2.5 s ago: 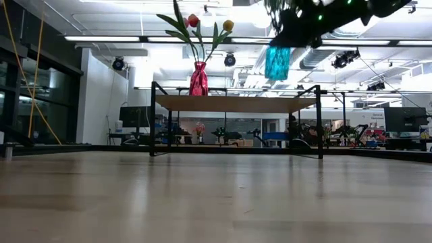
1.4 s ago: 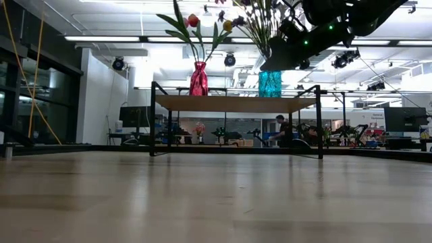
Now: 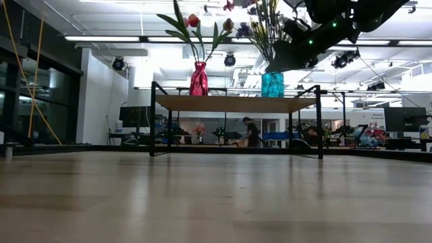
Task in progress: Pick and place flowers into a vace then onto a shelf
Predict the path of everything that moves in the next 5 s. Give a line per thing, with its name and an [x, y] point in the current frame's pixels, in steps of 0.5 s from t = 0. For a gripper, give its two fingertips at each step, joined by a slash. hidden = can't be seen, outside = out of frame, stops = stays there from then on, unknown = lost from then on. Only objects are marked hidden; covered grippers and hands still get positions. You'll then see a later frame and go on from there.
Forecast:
robot's left gripper: outside outside outside outside outside outside [196, 22]/[214, 2] [184, 46]/[199, 28] [151, 47]/[159, 31] [121, 47]/[125, 29] [111, 57]/[115, 39]
robot's right gripper: [267, 70]/[276, 70] [274, 65]/[283, 65] [284, 57]/[292, 60] [304, 22]/[308, 32] outside outside outside outside outside [383, 1]/[383, 1] [352, 31]/[352, 31]

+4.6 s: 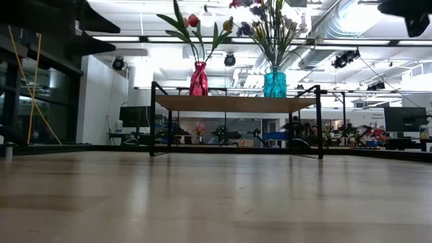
robot's left gripper: [117, 46]/[121, 29] [112, 63]/[116, 46] [114, 73]/[119, 57] [116, 67]/[118, 48] [106, 103]/[120, 93] [105, 88]/[120, 77] [125, 64]/[127, 47] [127, 55]/[117, 32] [126, 65]/[115, 43] [119, 96]/[109, 80] [115, 65]/[103, 43]
robot's right gripper: [379, 7]/[379, 7] [346, 39]/[346, 39] [334, 53]/[334, 53] [330, 56]/[330, 56] [330, 69]/[330, 69] [331, 69]/[331, 69] [330, 69]/[330, 69] stops

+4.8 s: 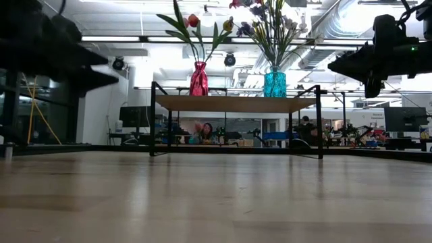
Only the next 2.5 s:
robot's left gripper: [117, 83]/[106, 65] [115, 64]/[103, 41] stops

